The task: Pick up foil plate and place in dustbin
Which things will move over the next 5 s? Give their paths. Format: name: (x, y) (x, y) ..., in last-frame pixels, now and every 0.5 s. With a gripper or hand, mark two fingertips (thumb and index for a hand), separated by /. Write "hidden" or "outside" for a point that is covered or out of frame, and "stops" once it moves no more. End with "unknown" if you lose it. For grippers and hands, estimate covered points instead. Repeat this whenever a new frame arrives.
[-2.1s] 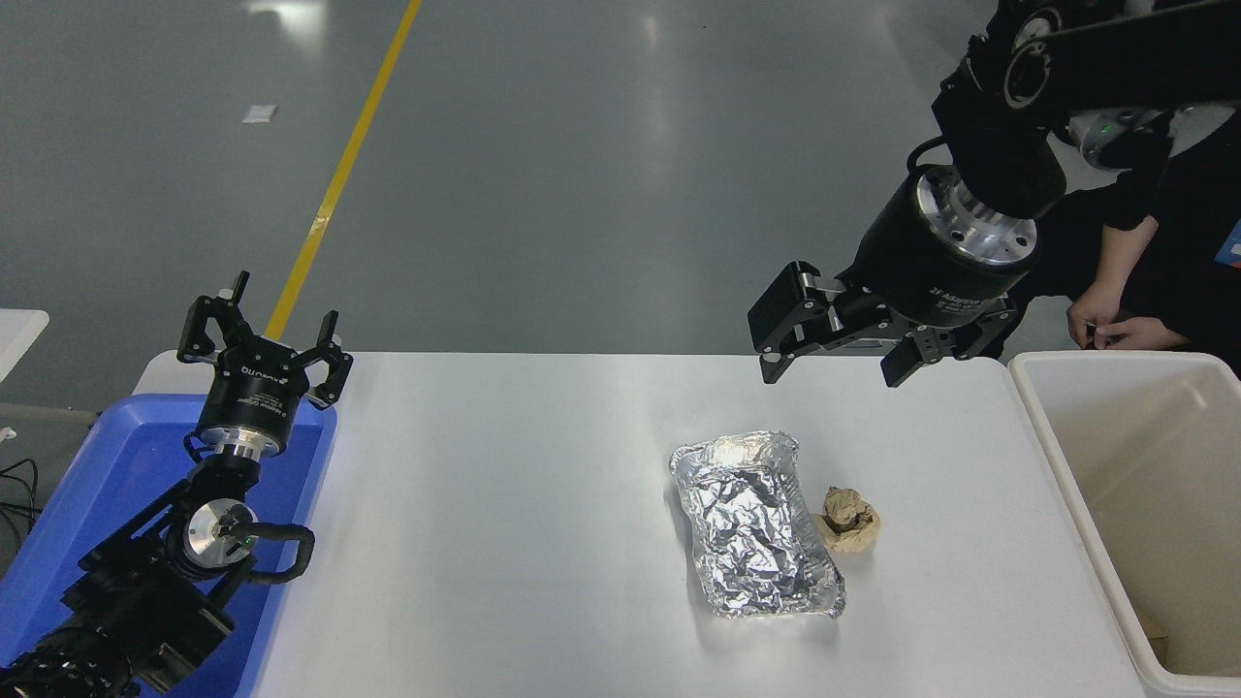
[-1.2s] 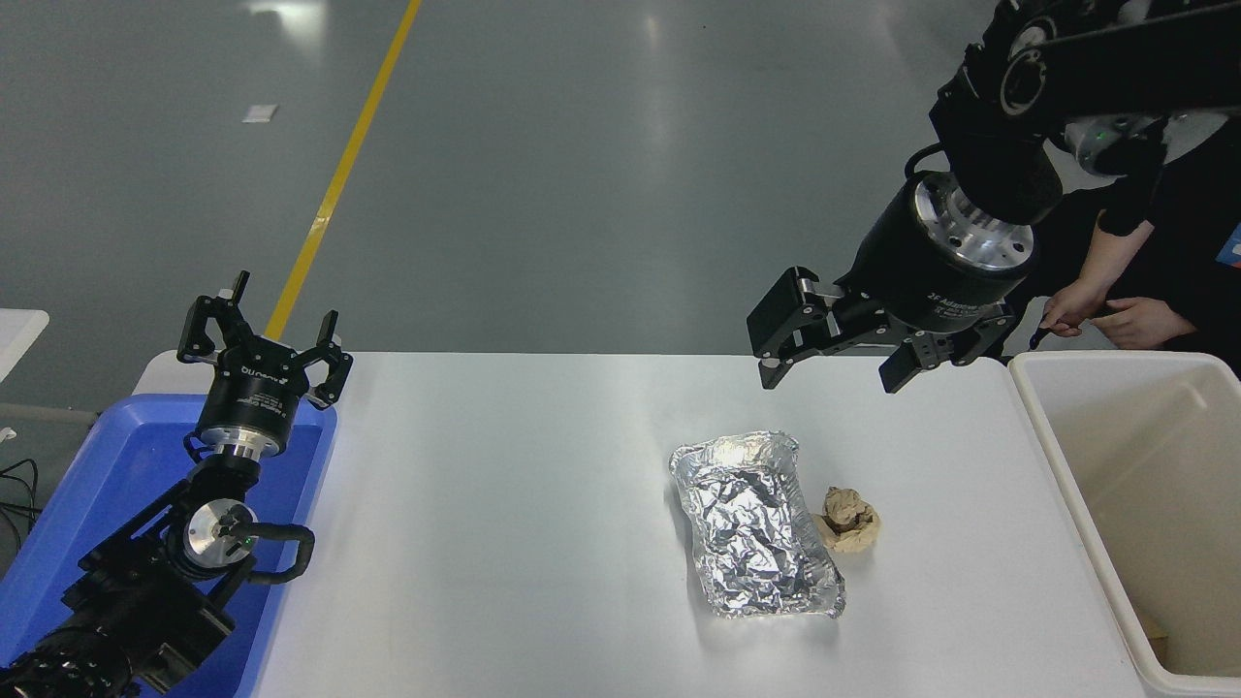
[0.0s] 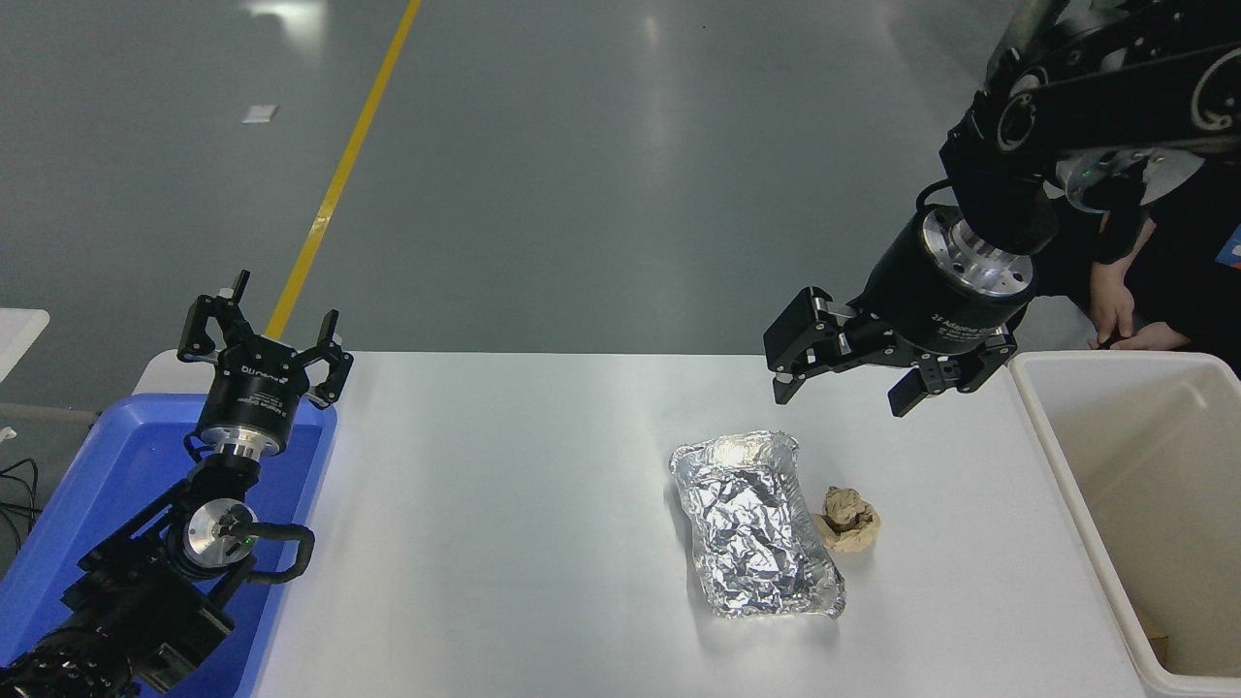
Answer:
crinkled foil tray: (754, 525) (754, 525) (754, 525) (754, 525) (754, 525) (754, 525) (754, 525) (759, 525) (768, 523) (769, 486) (775, 415)
left hand: (1125, 334)/(1105, 343) (1113, 334)/(1094, 336) outside outside outside (1087, 334)/(1073, 339) (1074, 333)/(1061, 336) (1074, 333)/(1060, 337) (1080, 335)/(1067, 339) stops
right hand: (1115, 343)/(1123, 351) (1115, 339)/(1121, 351) outside outside outside outside (1098, 324)/(1097, 339) (1094, 326)/(1086, 341) (1094, 330)/(1084, 343) (1094, 330)/(1082, 343) outside
robot's right gripper: (794, 396)/(901, 406) (795, 448)/(896, 462) (782, 467)/(868, 480) (779, 498)/(859, 507) (782, 522)/(859, 533) (776, 526)/(851, 540) (782, 532)/(855, 547) (798, 533)/(855, 545) (829, 538)/(829, 538) (820, 513)/(820, 513) (832, 446)/(832, 446)

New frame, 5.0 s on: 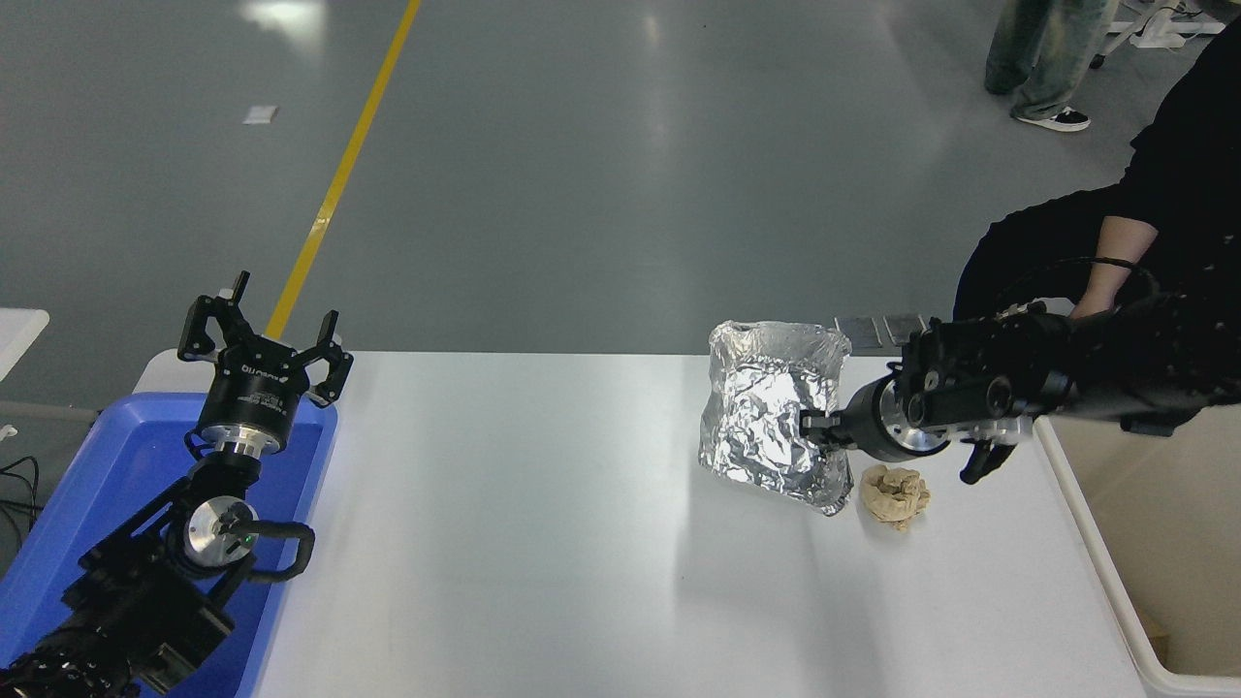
crinkled foil tray: (776, 413) (782, 327) (802, 257) (868, 200) (1002, 180) (1129, 259) (1194, 378) (1192, 483) (1165, 543) hidden hidden
robot's right gripper: (832, 445)/(832, 445) (841, 370)/(841, 370) (853, 302)/(853, 302) (906, 260)/(906, 260) (1059, 219)/(1059, 219) (1193, 311)/(1193, 311) outside outside outside (1088, 276)/(1160, 319) (855, 221)/(932, 241)

